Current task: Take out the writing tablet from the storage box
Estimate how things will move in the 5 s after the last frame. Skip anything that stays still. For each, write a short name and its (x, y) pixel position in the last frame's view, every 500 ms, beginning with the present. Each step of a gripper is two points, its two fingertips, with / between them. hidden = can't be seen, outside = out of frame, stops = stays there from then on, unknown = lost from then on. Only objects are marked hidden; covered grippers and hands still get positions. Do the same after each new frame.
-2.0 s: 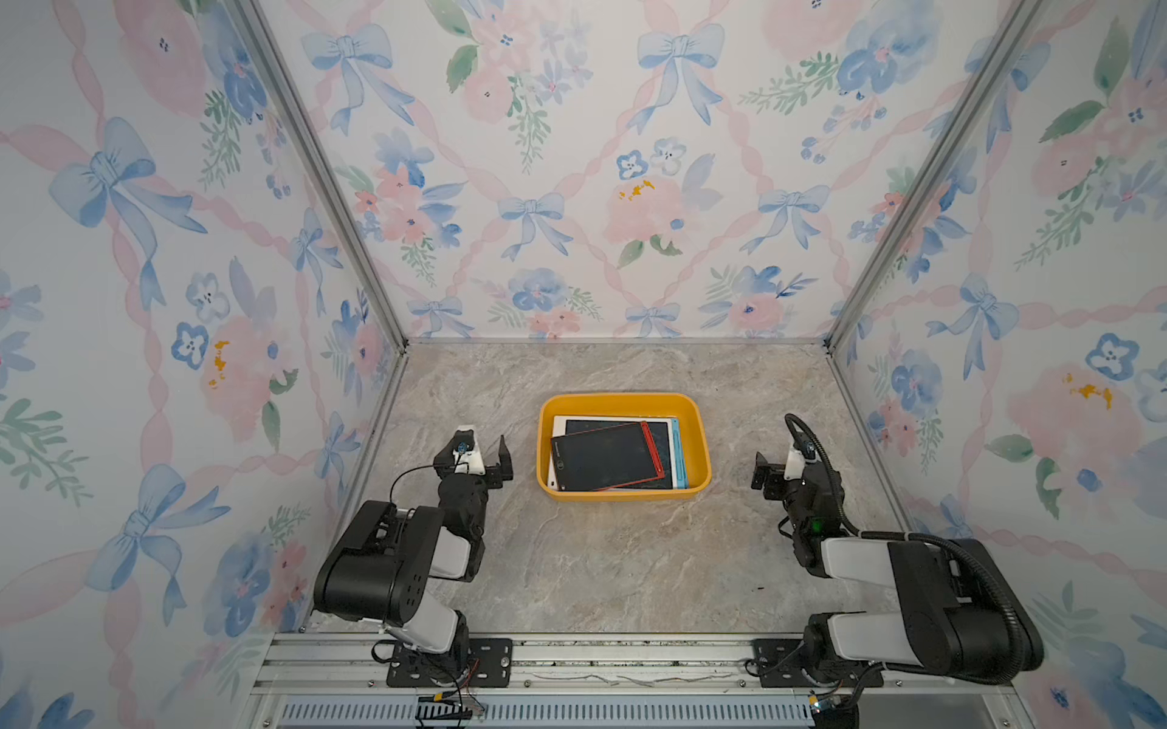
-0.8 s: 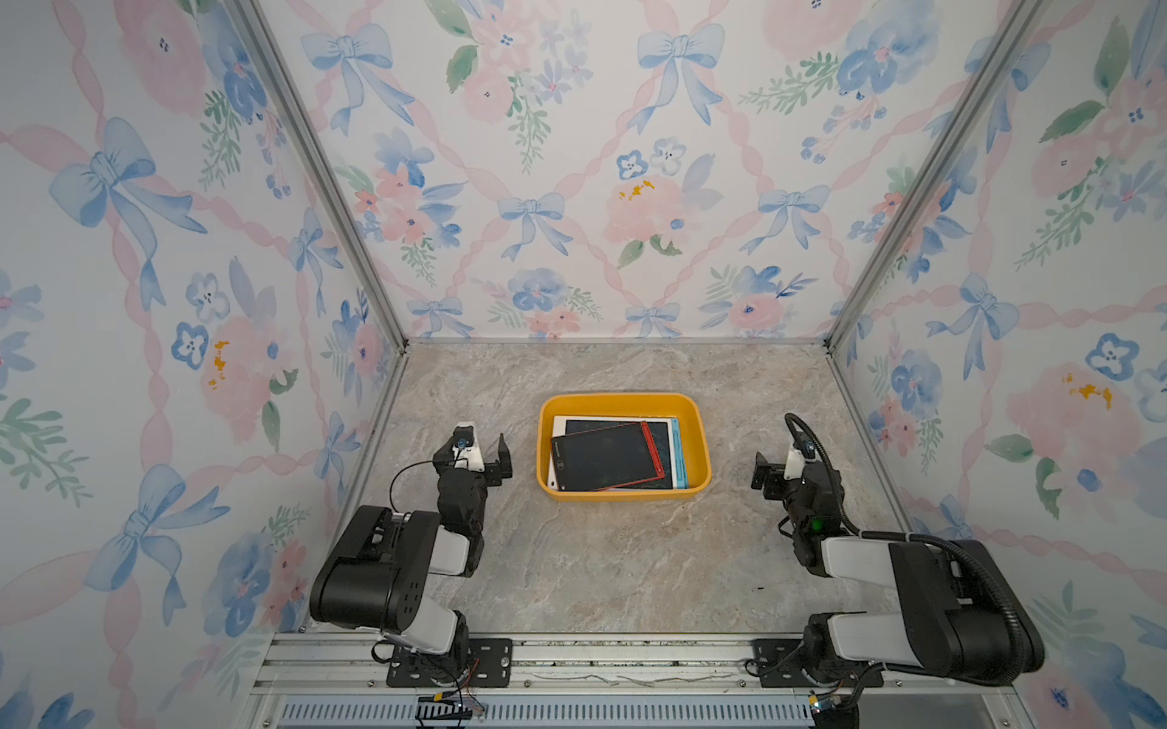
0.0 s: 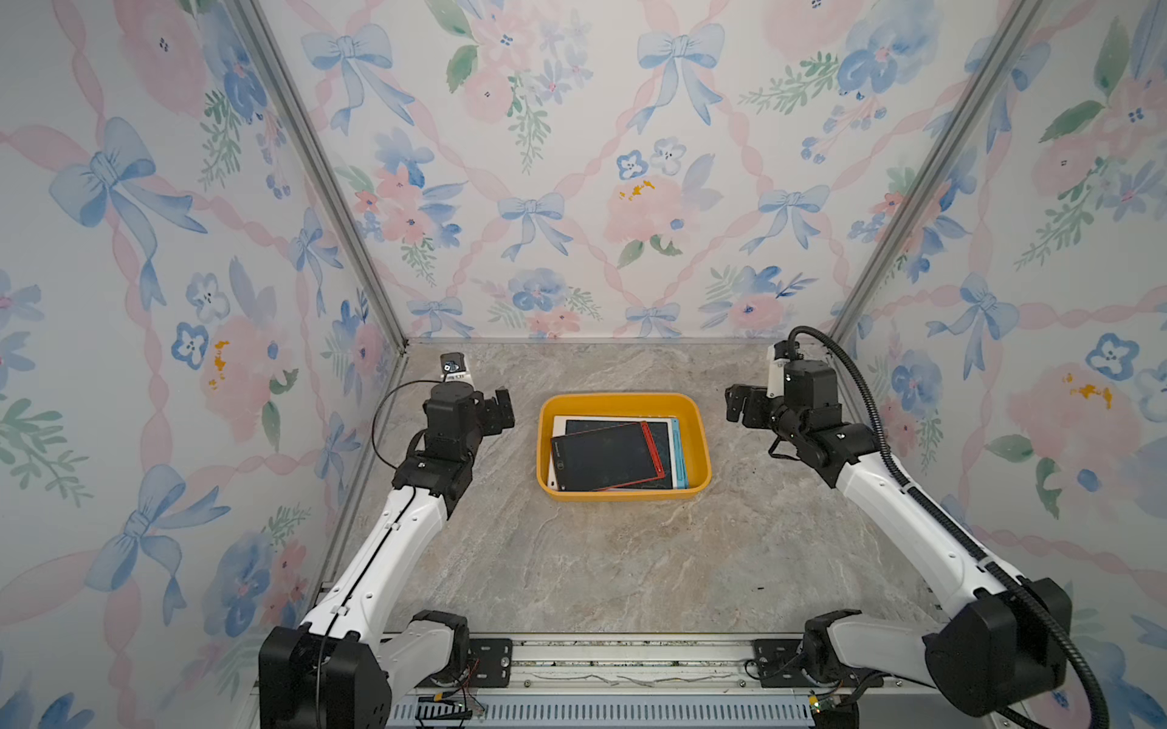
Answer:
robot's left gripper: (453, 398)/(502, 390) (502, 432)/(544, 426) (513, 438)/(546, 432) (519, 441)/(542, 439) (524, 442)/(542, 440) (530, 442)/(541, 441) stops
robot's right gripper: (727, 393)/(773, 396) (657, 427)/(698, 427) (646, 436)/(686, 435) (640, 447)/(680, 445) (638, 451)/(677, 449) (633, 450)/(672, 448) (633, 453)/(671, 450) stops

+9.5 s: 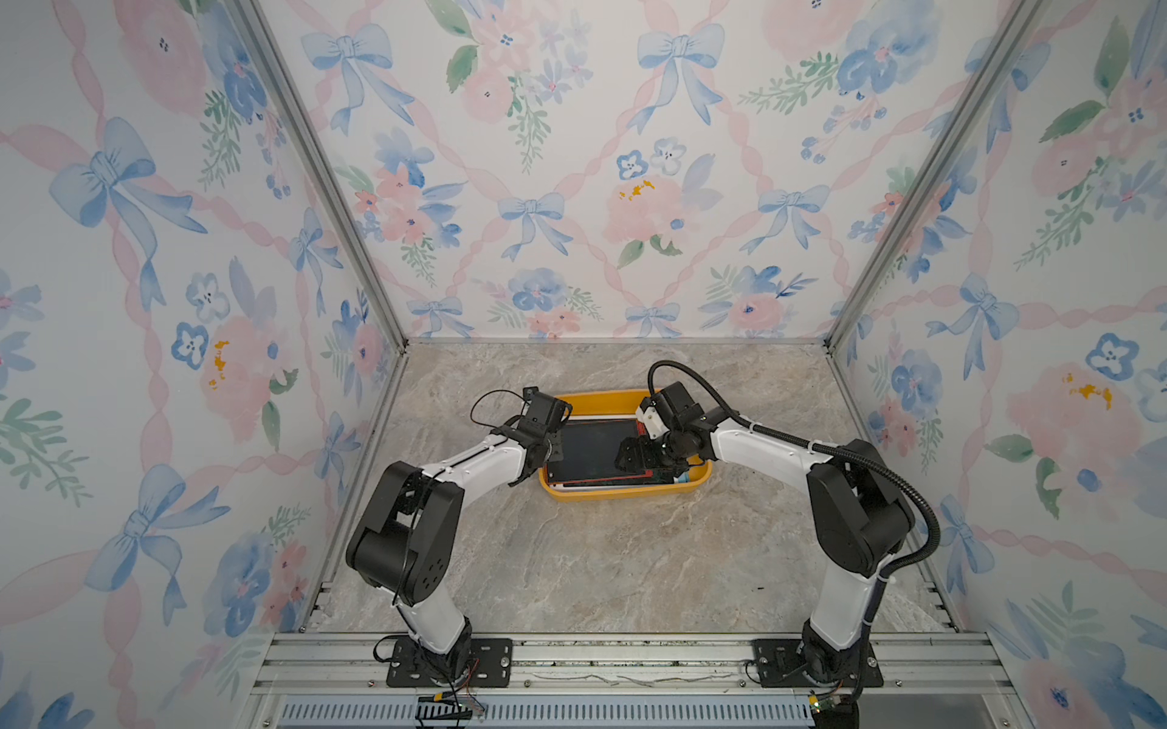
robot's right gripper: (616, 466)/(653, 465) (612, 462)/(648, 466) (616, 452)/(648, 463) (615, 442)/(645, 455) (616, 434)/(643, 449) (608, 432)/(632, 446) (606, 438)/(630, 451) (605, 436)/(626, 444) (617, 433)/(631, 439) stops

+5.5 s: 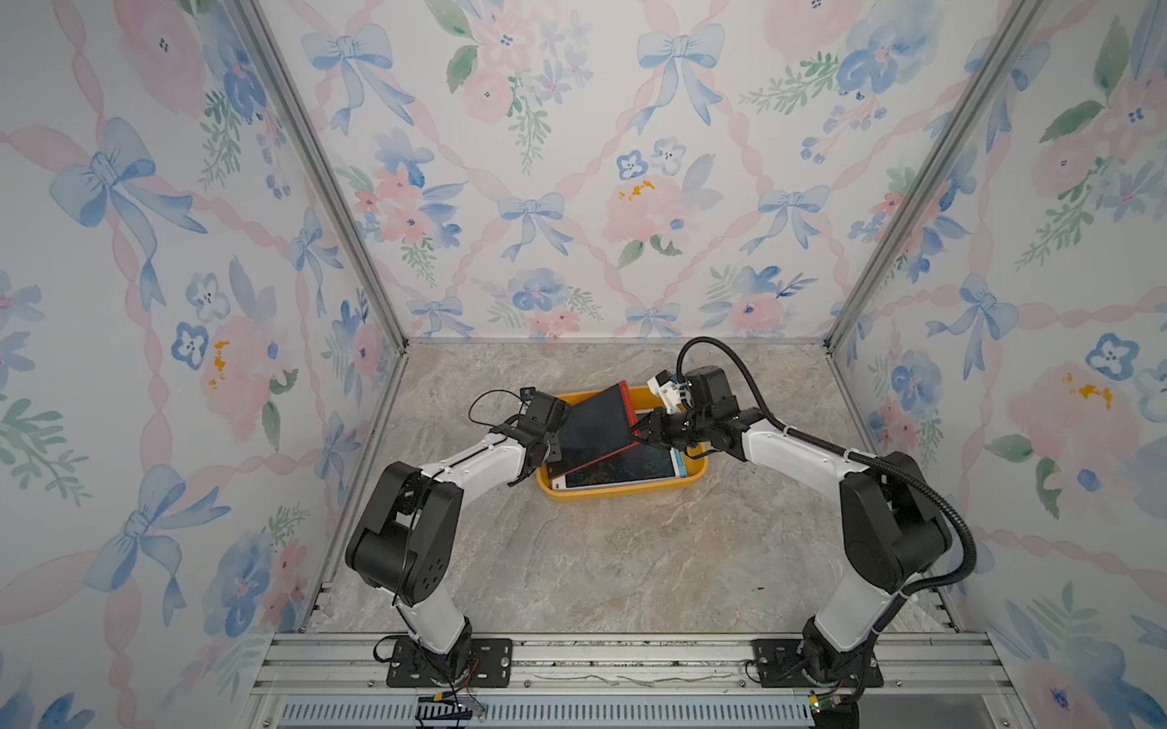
red-edged black writing tablet: (593, 430) (621, 421) (650, 411) (690, 398) (763, 372) (774, 362) (768, 368) (764, 383) (760, 388) stops
robot's right gripper: (627, 433)/(630, 434) (660, 411)/(662, 412) (689, 396)/(690, 397) (731, 389)/(732, 391) (811, 379)/(811, 381) (817, 368)/(817, 370) (811, 375)/(811, 377) (805, 385)/(805, 388) (798, 398)/(799, 403) (799, 398)/(803, 406) (804, 396)/(810, 408)

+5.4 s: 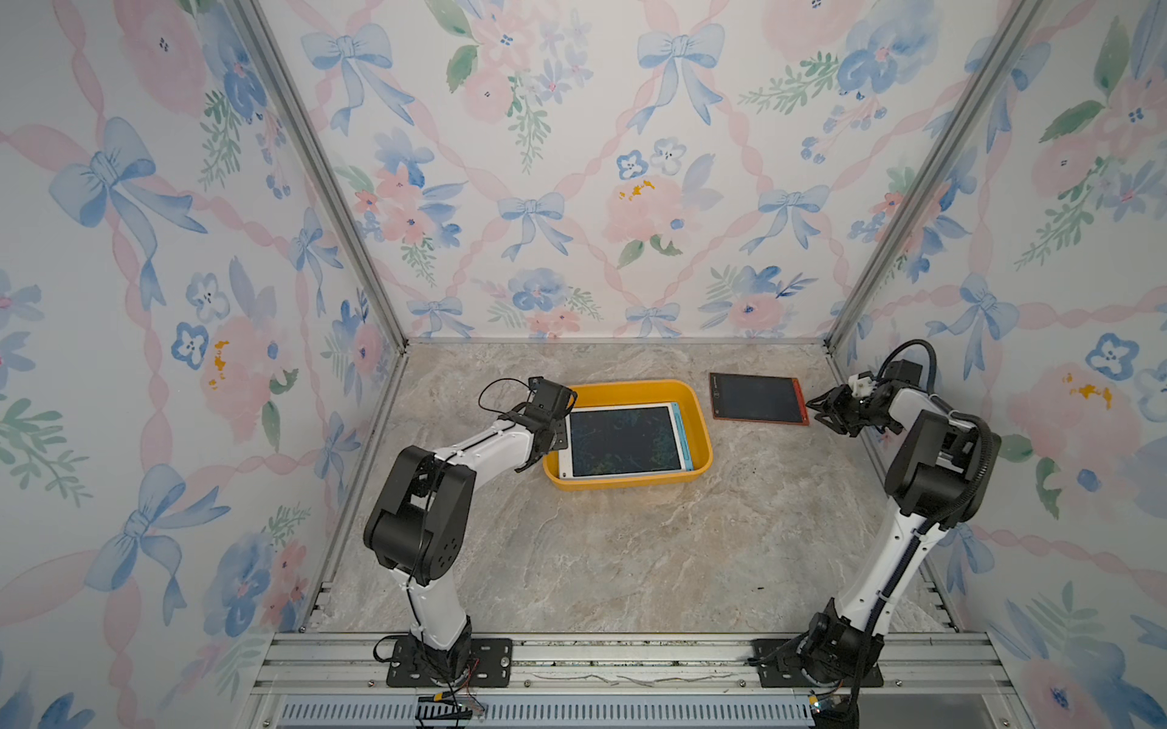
robot's right gripper: (807, 404)/(816, 416) (800, 388)/(813, 399) (726, 398)/(747, 402) (664, 422)/(704, 416) (635, 430)/(674, 428) (639, 435)/(679, 434) (649, 436)/(689, 435) (648, 440)/(687, 439) (642, 440)/(680, 442) (643, 434)/(680, 440) (650, 422)/(682, 433)

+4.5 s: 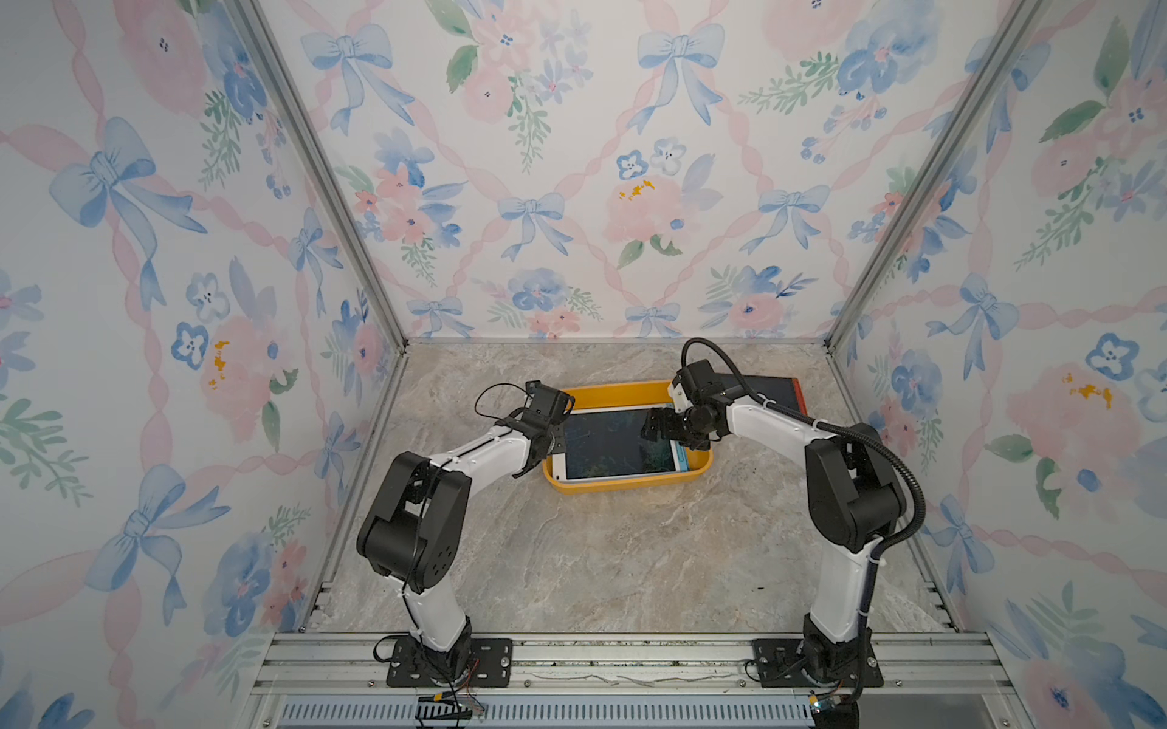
white and blue writing tablet: (618, 443) (618, 441) (618, 441) (618, 441) (618, 440) (618, 435) (618, 430) (618, 425) (618, 420) (618, 418) (634, 409)
robot's right gripper: (643, 434)/(680, 440) (650, 422)/(682, 433) (648, 425)/(684, 433) (644, 439)/(680, 444) (645, 431)/(677, 442) (646, 419)/(673, 432) (645, 415)/(662, 425) (646, 424)/(655, 430) (649, 419)/(657, 423) (654, 416)/(656, 417) (673, 408)/(674, 410)

